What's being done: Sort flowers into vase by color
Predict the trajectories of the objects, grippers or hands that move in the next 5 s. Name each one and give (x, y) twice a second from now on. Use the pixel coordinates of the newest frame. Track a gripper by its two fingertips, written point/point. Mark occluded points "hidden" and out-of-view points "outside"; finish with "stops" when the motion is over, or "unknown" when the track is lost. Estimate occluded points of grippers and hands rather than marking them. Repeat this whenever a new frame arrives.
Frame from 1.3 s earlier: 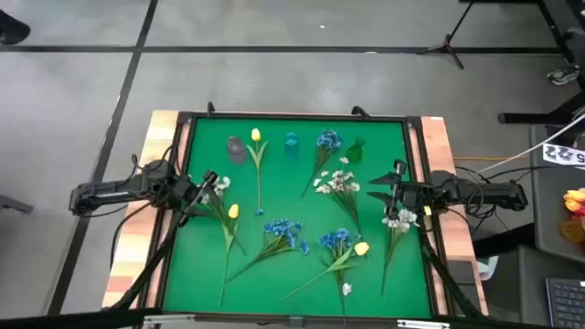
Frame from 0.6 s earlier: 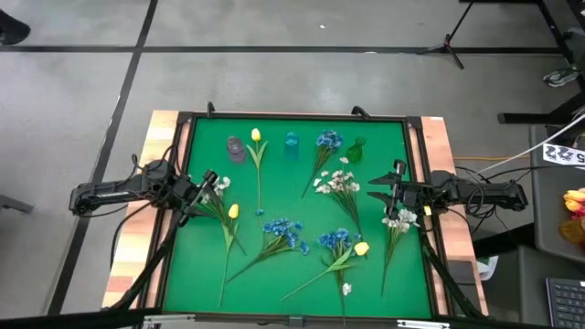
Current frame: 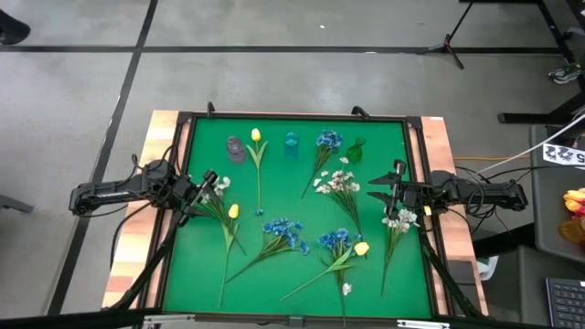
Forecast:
robot's left gripper: (223, 206)/(214, 218) (223, 205)/(215, 217) (221, 205)/(211, 216) (218, 191)/(210, 204) (220, 157)/(217, 168) (236, 159)/(236, 167) (246, 171)/(251, 177) (249, 183)/(255, 188) (234, 206)/(241, 213) (224, 216)/(234, 219) (223, 225)/(228, 236)

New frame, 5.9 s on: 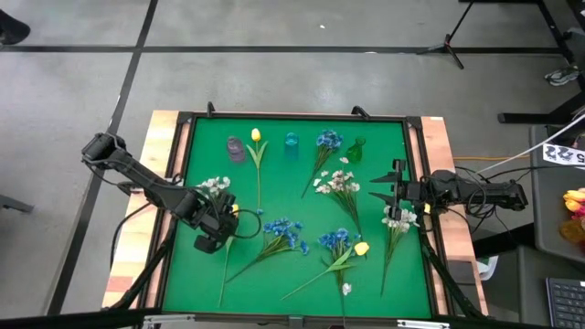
white flower bunch: (214, 201) (214, 201) (214, 201) (213, 202) (212, 203) (211, 204) (212, 199) (211, 181) (210, 140) (204, 99) (197, 89)
robot's left gripper: (232, 219)/(227, 231) (232, 222)/(227, 233) (233, 221)/(227, 232) (232, 222)/(229, 229) (230, 225)/(230, 226) (233, 226)/(233, 226) (235, 219)/(235, 220) (236, 205)/(236, 205) (236, 162)/(236, 162) (225, 129)/(225, 129) (214, 116)/(214, 116)

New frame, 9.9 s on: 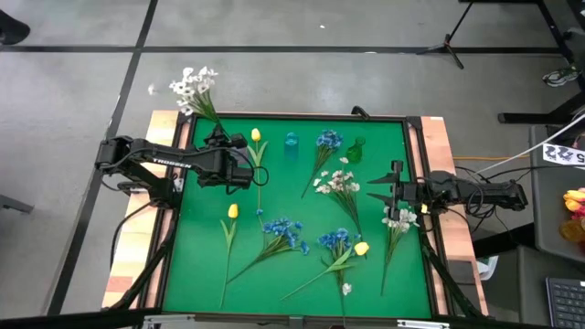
white flower bunch: (198, 97) (198, 97) (193, 105) (189, 111) (189, 111) (192, 113) (198, 116) (205, 120) (207, 121) (198, 125) (193, 127)
robot's left gripper: (219, 125)/(219, 125) (220, 125)/(220, 125) (217, 132)/(217, 132) (219, 133)/(219, 133) (218, 133)/(218, 133) (218, 133)/(218, 133) (221, 133)/(221, 133) (226, 137)/(226, 137) (227, 139)/(227, 139) (229, 140)/(225, 140) (232, 140)/(223, 140)

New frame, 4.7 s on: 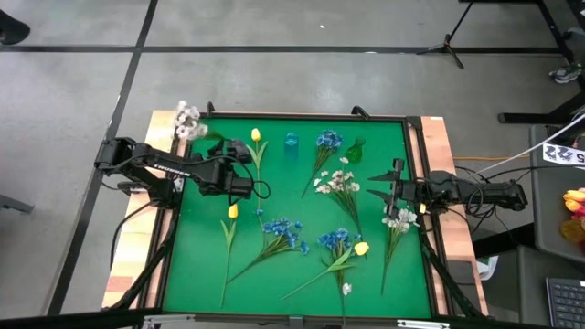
robot's left gripper: (230, 140)/(224, 140) (232, 139)/(222, 140) (231, 138)/(221, 140) (233, 144)/(223, 146) (241, 155)/(231, 157) (262, 165)/(261, 172) (254, 172)/(262, 177) (233, 173)/(235, 173) (229, 160)/(229, 160) (230, 152)/(230, 152) (232, 150)/(232, 150)

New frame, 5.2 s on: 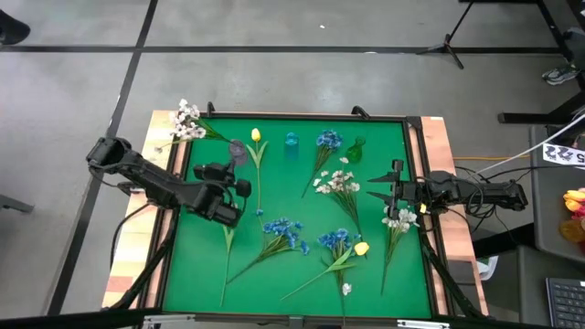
white flower bunch: (192, 125) (192, 125) (192, 125) (193, 126) (195, 126) (197, 127) (195, 127) (196, 127) (231, 124) stops
robot's left gripper: (235, 161)/(235, 162) (218, 156)/(218, 156) (217, 143)/(217, 143) (217, 137)/(217, 137) (220, 139)/(220, 139) (227, 143)/(227, 143) (224, 150)/(224, 150) (216, 133)/(216, 133) (227, 129)/(227, 129) (220, 142)/(220, 142) (222, 166)/(224, 167)

